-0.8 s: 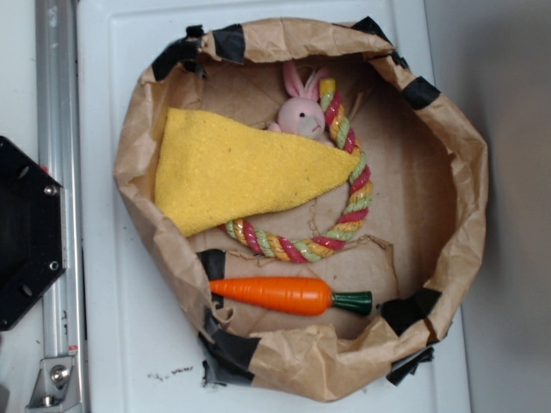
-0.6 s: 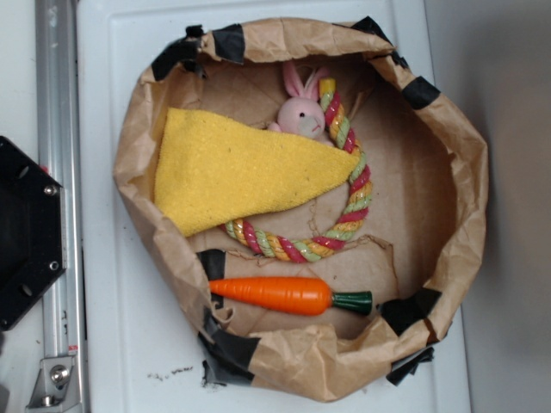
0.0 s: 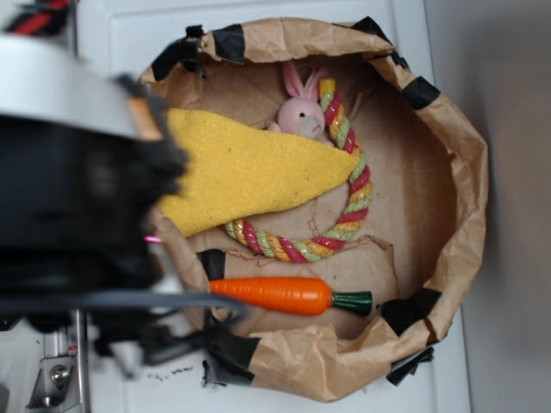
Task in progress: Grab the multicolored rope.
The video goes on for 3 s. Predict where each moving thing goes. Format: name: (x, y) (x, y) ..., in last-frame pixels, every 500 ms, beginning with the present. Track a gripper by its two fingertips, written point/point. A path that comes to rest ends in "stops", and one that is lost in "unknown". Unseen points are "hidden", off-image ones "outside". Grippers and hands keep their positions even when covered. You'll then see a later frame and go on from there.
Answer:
multicolored rope: (313, 194) (313, 194) (313, 194) (314, 200) (313, 206) (314, 199) (315, 194)
yellow cloth: (238, 169) (238, 169) (238, 169) (238, 177) (238, 182) (240, 176) (241, 173)
black robot gripper: (159, 125)/(151, 224) (274, 139)/(273, 220) (327, 156)/(325, 226) (351, 170)/(336, 230) (337, 187)/(325, 216) (344, 187)/(338, 210) (349, 188)/(346, 206)

